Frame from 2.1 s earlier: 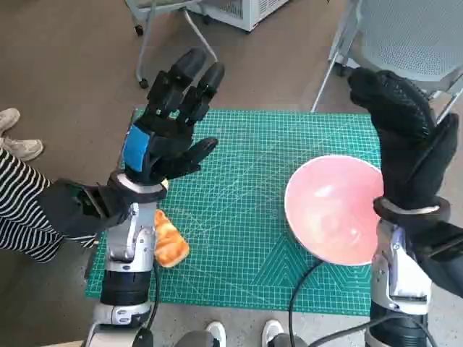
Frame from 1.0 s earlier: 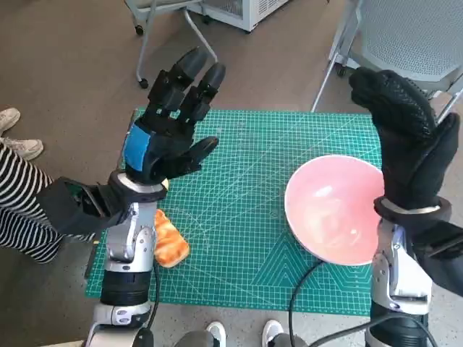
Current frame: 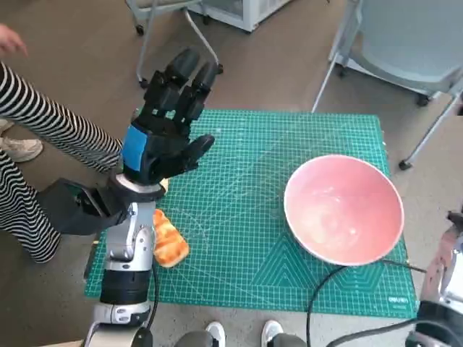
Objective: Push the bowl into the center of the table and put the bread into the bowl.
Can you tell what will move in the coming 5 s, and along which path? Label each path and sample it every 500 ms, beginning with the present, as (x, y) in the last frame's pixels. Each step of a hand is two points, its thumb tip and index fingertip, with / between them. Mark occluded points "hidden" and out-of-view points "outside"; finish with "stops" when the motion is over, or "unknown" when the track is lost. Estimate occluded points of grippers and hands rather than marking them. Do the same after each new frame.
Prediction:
pink bowl: (344, 210) (344, 210) (344, 210) (333, 204) (315, 194) (297, 185) (285, 183) (275, 183) (267, 183) stops
left robot hand: (212, 138)/(193, 52) (212, 138)/(194, 52) (211, 138)/(193, 51) (207, 137)/(191, 50) (202, 137)/(185, 49) (196, 136)/(180, 47) (195, 136)/(177, 48) (194, 137)/(174, 50) (194, 137)/(173, 51) (200, 138)/(179, 52) (209, 134)/(192, 47)
right robot hand: outside (462, 177)/(459, 160) (460, 181)/(436, 166) (442, 175)/(407, 161) (417, 159)/(383, 147) (392, 143)/(359, 132) (379, 136)/(346, 127) (368, 130)/(336, 123) (367, 122)/(333, 114) (403, 104)/(360, 82) (431, 111)/(360, 69)

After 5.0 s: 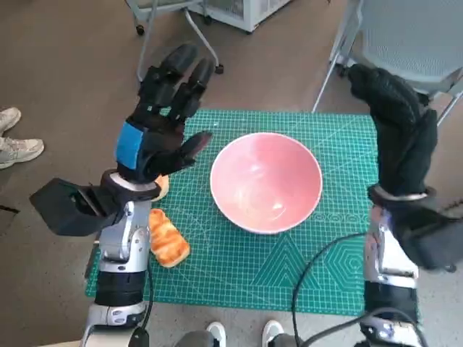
left robot hand: (209, 134)/(192, 47) (215, 134)/(204, 39) (209, 138)/(203, 40) (196, 144)/(197, 45) (148, 172)/(167, 75) (124, 195)/(166, 108) (124, 215)/(175, 140) (124, 235)/(183, 172) (129, 243)/(189, 189) (135, 250)/(194, 204) (139, 254)/(196, 217)
right robot hand: (431, 111)/(360, 69) (438, 116)/(356, 68) (434, 116)/(352, 69) (428, 116)/(347, 71) (433, 115)/(348, 70) (438, 113)/(352, 69) (442, 113)/(355, 68) (445, 113)/(358, 68) stops

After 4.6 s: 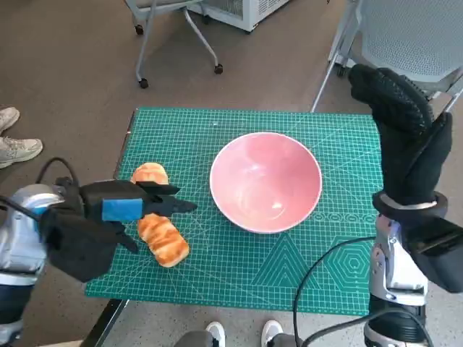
long ridged bread roll: (163, 238) (163, 238) (163, 238) (160, 240) (156, 244) (156, 244) (155, 243) (154, 242) (152, 234) (149, 235) (147, 242)
left robot hand: (136, 251)/(195, 207) (140, 254)/(196, 219) (143, 258)/(196, 232) (143, 259)/(187, 238) (144, 257)/(180, 243) (143, 255)/(178, 242) (142, 254)/(177, 241) (141, 254)/(175, 240) (139, 246)/(172, 232) (137, 246)/(171, 229) (135, 252)/(174, 231)
right robot hand: (446, 114)/(360, 69) (447, 114)/(360, 69) (447, 114)/(360, 69) (446, 114)/(360, 70) (446, 114)/(360, 70) (444, 116)/(358, 72) (442, 117)/(356, 73) stops

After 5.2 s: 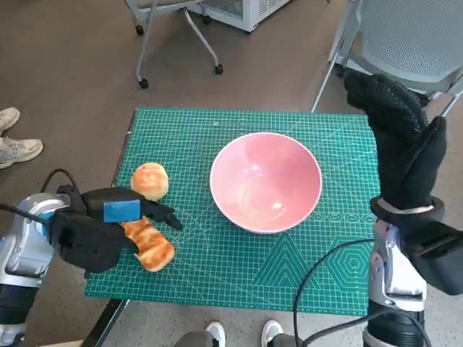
long ridged bread roll: (148, 243) (148, 243) (148, 243) (148, 243) (148, 241) (147, 239) (153, 227) (167, 201) (200, 174) (247, 162) (268, 163)
left robot hand: (137, 252)/(180, 228) (139, 253)/(187, 223) (140, 255)/(187, 226) (138, 258)/(182, 226) (137, 258)/(177, 228) (136, 252)/(166, 236) (139, 237)/(173, 223) (150, 210)/(189, 194) (183, 183)/(223, 164) (228, 170)/(270, 152) (249, 171)/(292, 154)
right robot hand: (441, 118)/(354, 76) (441, 119)/(354, 77) (442, 120)/(356, 77) (443, 121)/(357, 78) (443, 121)/(357, 78) (443, 120)/(357, 79) (444, 120)/(358, 79) (446, 120)/(359, 80) (452, 119)/(364, 78) (448, 123)/(361, 81) (446, 129)/(360, 86)

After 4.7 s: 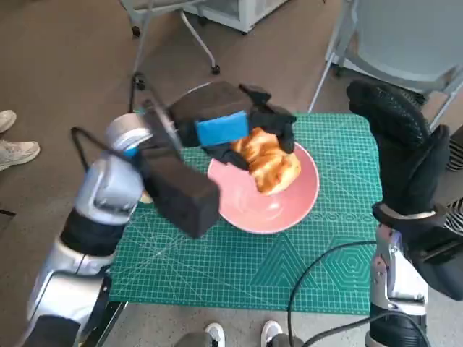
long ridged bread roll: (266, 159) (269, 165) (269, 171) (262, 177) (260, 189) stops
left robot hand: (247, 167)/(290, 150) (250, 173)/(293, 156) (252, 179)/(299, 157) (239, 178)/(300, 134) (205, 170)/(262, 109) (146, 165)/(191, 97) (133, 177)/(173, 111) (139, 186)/(178, 126) (145, 195)/(183, 143) (143, 203)/(178, 160) (142, 203)/(173, 169)
right robot hand: (443, 127)/(357, 85) (448, 130)/(361, 87) (453, 132)/(365, 89) (456, 134)/(368, 89) (453, 137)/(367, 91) (451, 137)/(367, 93) (445, 136)/(364, 92) (443, 133)/(362, 90) (446, 133)/(363, 90) (451, 134)/(366, 90) (453, 135)/(367, 92)

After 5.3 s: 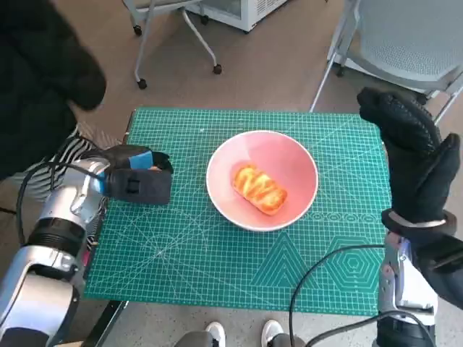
round bread bun: (150, 181) (150, 178) (166, 142) (224, 138) (265, 160) (266, 178) (259, 195) (252, 199) (247, 202) stops
left robot hand: (142, 199)/(171, 172) (140, 192)/(171, 172) (157, 158)/(189, 135) (210, 154)/(251, 133) (251, 173)/(293, 157) (258, 183)/(305, 157) (259, 191)/(311, 150) (249, 154)/(285, 78) (233, 134)/(257, 32) (209, 139)/(226, 22) (205, 141)/(219, 24)
right robot hand: (454, 135)/(368, 93) (451, 135)/(366, 93) (453, 134)/(367, 91) (452, 134)/(365, 92) (457, 133)/(370, 91) (461, 133)/(373, 89) (462, 133)/(375, 87) (462, 120)/(376, 70) (462, 105)/(371, 54) (458, 87)/(358, 38) (457, 87)/(359, 38)

